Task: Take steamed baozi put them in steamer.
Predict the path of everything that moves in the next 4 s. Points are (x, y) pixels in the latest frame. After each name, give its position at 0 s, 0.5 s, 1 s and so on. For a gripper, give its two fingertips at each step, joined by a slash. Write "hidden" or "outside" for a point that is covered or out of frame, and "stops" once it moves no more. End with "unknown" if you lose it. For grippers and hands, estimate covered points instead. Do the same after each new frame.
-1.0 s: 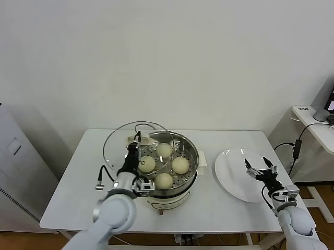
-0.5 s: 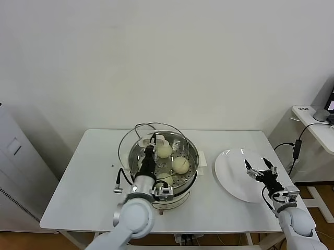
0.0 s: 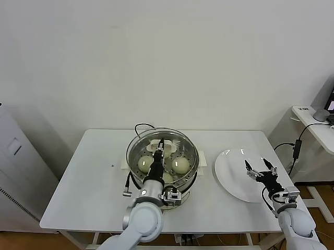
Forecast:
robot's left gripper: (162, 138)/(162, 139) (165, 142)/(165, 143) (165, 144)/(165, 145) (163, 143)/(163, 150) (148, 132)/(160, 150) (90, 128)/(111, 136) (85, 151)/(105, 155) (85, 159)/(103, 161) (86, 161)/(104, 163)

